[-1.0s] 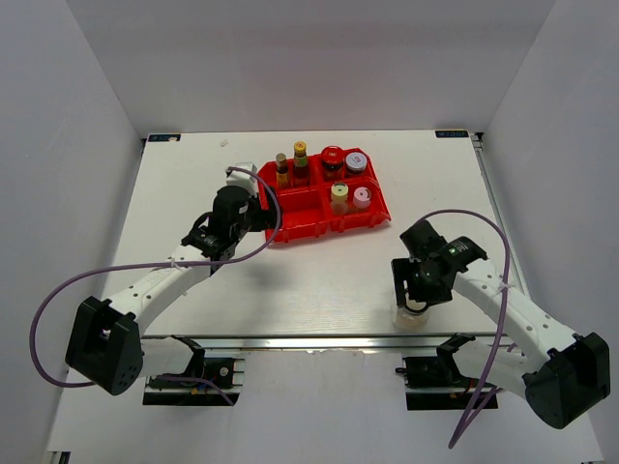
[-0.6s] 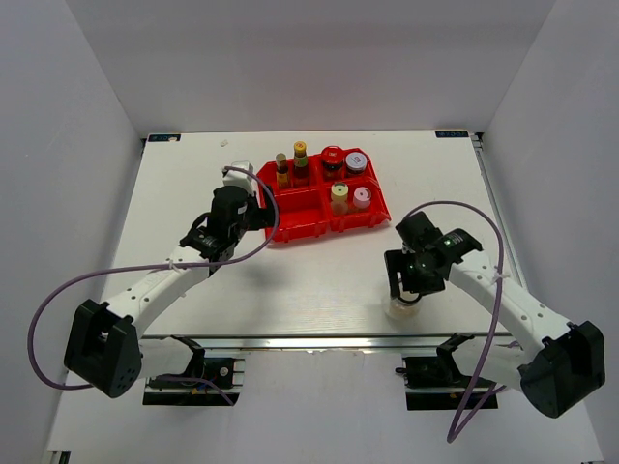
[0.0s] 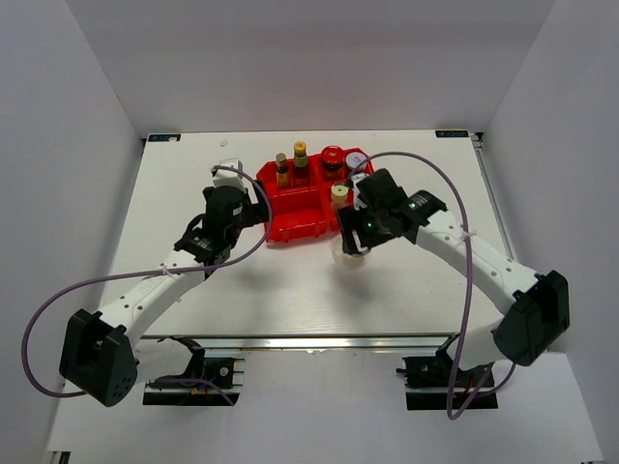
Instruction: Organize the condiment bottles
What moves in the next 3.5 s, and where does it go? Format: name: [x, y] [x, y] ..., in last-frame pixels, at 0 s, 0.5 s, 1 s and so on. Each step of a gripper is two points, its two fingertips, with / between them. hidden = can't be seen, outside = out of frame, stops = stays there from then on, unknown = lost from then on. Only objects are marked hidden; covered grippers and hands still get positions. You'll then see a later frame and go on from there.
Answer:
clear glass jar with silver lid: [350, 250] [305, 204] [300, 204] [295, 208] [291, 207] [287, 207] stops
robot's left gripper: [236, 204]/[267, 200] [230, 204]/[262, 200] [227, 205]/[259, 200] [227, 205]/[259, 200] [227, 205]/[258, 200] [226, 205]/[258, 200] [223, 206]/[254, 199] [194, 209]/[224, 196]
robot's right gripper: [344, 249]/[368, 240] [297, 199]/[318, 186] [297, 206]/[311, 187] [299, 213]/[303, 190] [299, 216]/[302, 193] [292, 209]/[298, 182] [326, 185]/[348, 161] [425, 207]/[456, 217]

